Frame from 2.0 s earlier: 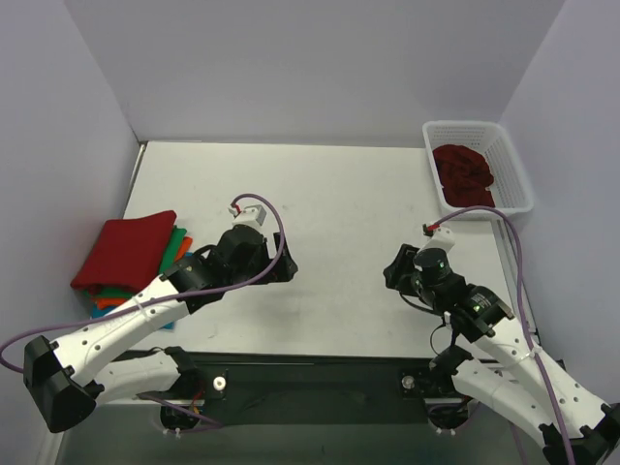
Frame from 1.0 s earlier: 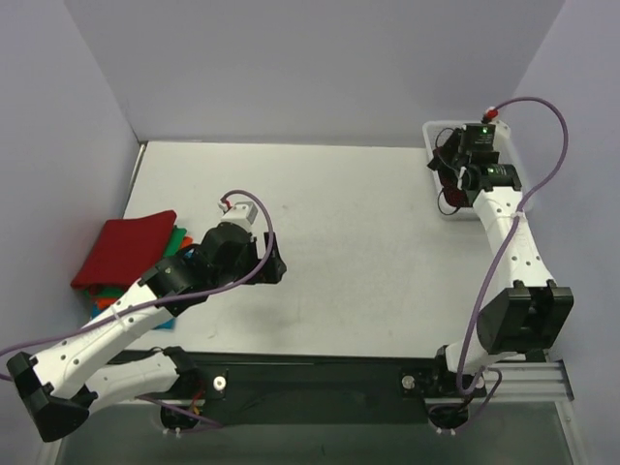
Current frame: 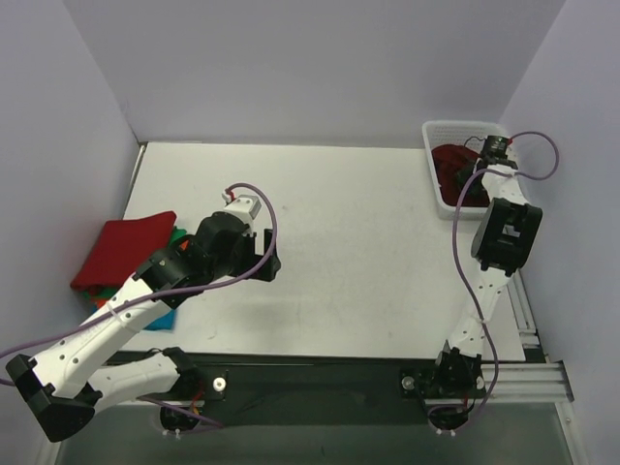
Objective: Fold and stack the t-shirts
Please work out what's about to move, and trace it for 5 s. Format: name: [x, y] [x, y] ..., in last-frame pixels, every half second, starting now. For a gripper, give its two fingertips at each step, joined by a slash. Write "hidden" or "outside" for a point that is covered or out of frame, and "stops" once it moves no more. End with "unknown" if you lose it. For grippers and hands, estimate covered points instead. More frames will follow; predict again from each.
dark red t-shirt: [464, 177] [463, 175] [461, 169] [432, 152] [371, 233] [357, 263] [360, 263] [360, 263] [344, 262] [331, 263] [319, 266]
left gripper: [268, 230]/[253, 235] [269, 229]/[254, 234] [270, 227]/[255, 233] [269, 231]/[254, 237] [270, 243]/[255, 249] [296, 281]/[282, 283] [316, 322]/[308, 318] [316, 334]/[312, 331] [285, 306]/[281, 303] [263, 292]/[260, 292] [247, 284]/[244, 288]
right gripper: [466, 171]/[460, 180] [468, 168]/[465, 172] [474, 137]/[471, 142] [441, 100]/[438, 106] [401, 156]/[398, 162] [410, 200]/[403, 211] [428, 204]/[411, 231] [432, 210]/[413, 239] [423, 219]/[407, 250] [403, 244]/[393, 264] [383, 269]/[379, 275]

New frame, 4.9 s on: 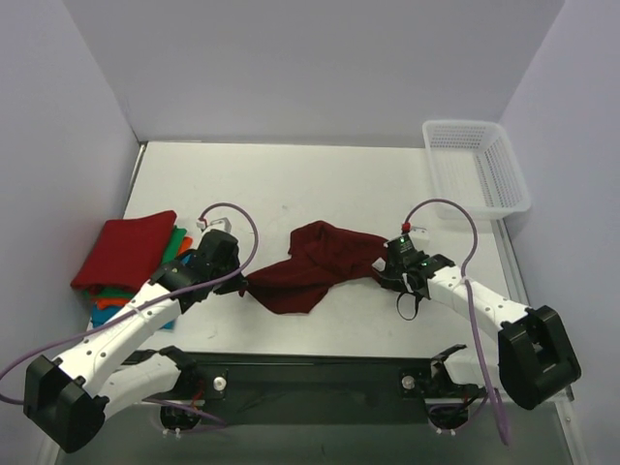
left gripper: [247, 285]/[244, 289] [244, 281]/[241, 285] [235, 270]/[232, 273] [225, 256]/[222, 260] [215, 243]/[212, 247] stops
right gripper: [383, 270]/[379, 276] [386, 261]/[382, 267] [392, 252]/[386, 265] [399, 244]/[391, 265] [406, 235]/[395, 265] [401, 246]/[387, 275] [398, 259]/[383, 282] [397, 272]/[389, 283] [394, 278]/[390, 284] [390, 277]/[386, 283] [396, 276]/[393, 281]

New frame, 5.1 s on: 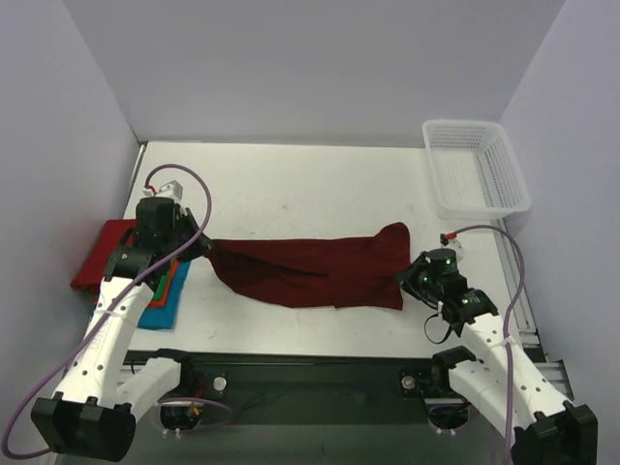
dark red t-shirt: [316, 269] [304, 267] [313, 252] [323, 236] [325, 190] [324, 85] [316, 194] [313, 217] [313, 223] stops
left gripper: [213, 243]/[210, 247] [205, 229]/[203, 234] [205, 189]/[202, 194] [205, 150]/[202, 155] [207, 95]/[204, 101] [178, 59]/[176, 64] [217, 235]/[215, 239] [212, 264]/[210, 268] [212, 282]/[208, 288] [209, 288]/[197, 303] [206, 288]/[194, 303]
right gripper: [399, 275]/[396, 280] [416, 250]/[414, 255] [429, 194]/[427, 200] [442, 139]/[441, 145] [445, 82]/[445, 88] [464, 61]/[464, 68] [410, 236]/[409, 241] [400, 277]/[399, 281] [410, 283]/[410, 288] [412, 289]/[412, 295] [414, 289]/[418, 300]

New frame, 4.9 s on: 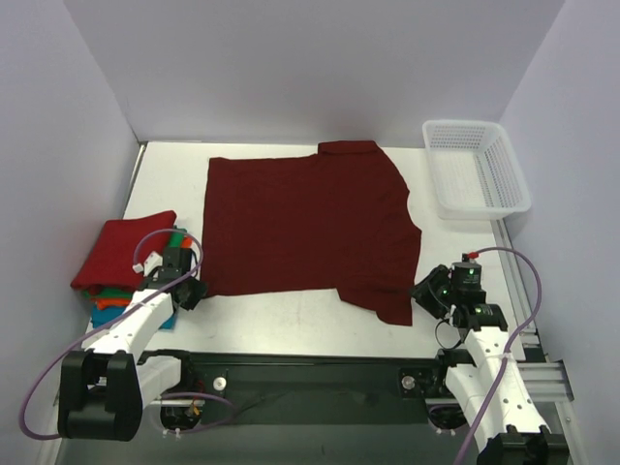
left gripper: [206, 289]/[194, 304] [204, 282]/[196, 296] [204, 281]/[201, 287] [204, 281]/[201, 287] [205, 281]/[202, 287] [206, 281]/[203, 287] [206, 281]/[204, 287] [207, 281]/[204, 286] [206, 276]/[203, 281] stops
right gripper: [414, 288]/[417, 298] [414, 294]/[424, 311] [399, 304]/[398, 313] [382, 301]/[383, 318] [357, 292]/[368, 314] [356, 289]/[369, 311] [356, 291]/[370, 316] [359, 283]/[373, 306] [377, 279]/[379, 287] [381, 283]/[379, 312] [391, 306]/[386, 325]

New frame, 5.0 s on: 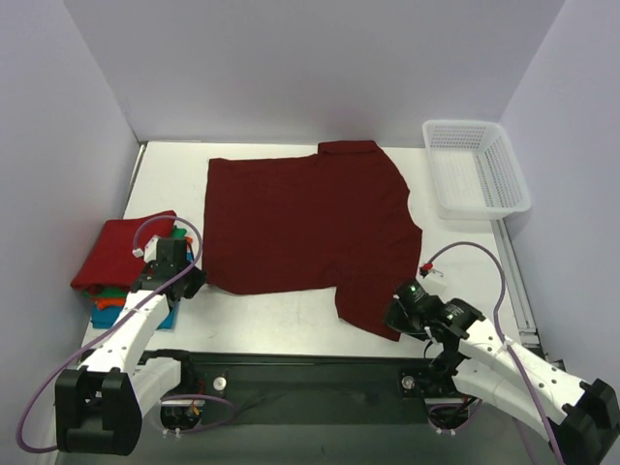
left gripper: [206, 276]/[203, 281] [206, 276]/[203, 281] [205, 277]/[202, 282] [204, 280]/[201, 285] [203, 281]/[201, 286] [202, 282]/[200, 287] [200, 285]/[197, 290] [200, 279]/[198, 284] [210, 244]/[207, 249] [213, 226]/[210, 231] [210, 223]/[207, 228]
right gripper: [391, 306]/[386, 325] [390, 311]/[385, 325] [401, 310]/[396, 325] [397, 308]/[392, 323] [389, 305]/[382, 320] [398, 315]/[396, 320] [410, 315]/[409, 319] [406, 302]/[405, 307] [383, 242]/[382, 247] [387, 214]/[386, 219] [400, 209]/[399, 214]

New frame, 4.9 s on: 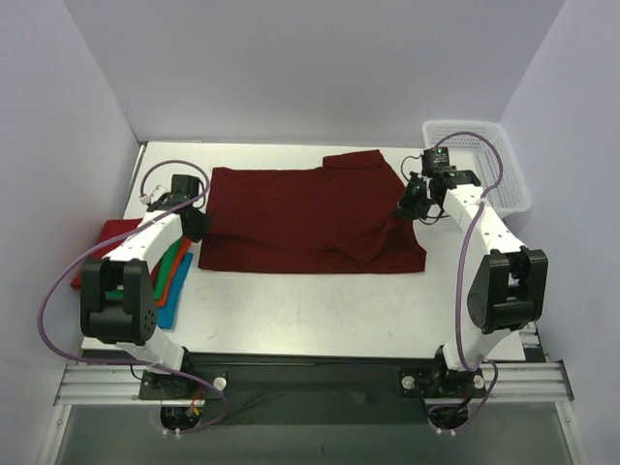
left gripper: [210, 224]/[207, 229] [210, 220]/[207, 226] [214, 208]/[200, 231] [221, 214]/[199, 246] [237, 231]/[210, 264] [235, 237]/[207, 272] [235, 237]/[206, 272] [234, 238]/[204, 271] [234, 239]/[203, 272] stops
right gripper: [398, 209]/[397, 214] [407, 208]/[407, 213] [398, 208]/[414, 219] [385, 217]/[409, 230] [365, 243]/[386, 253] [361, 245]/[380, 254] [362, 236]/[367, 240] [351, 220]/[356, 223] [349, 212]/[355, 215] [350, 206]/[372, 211] [367, 218]/[389, 224]

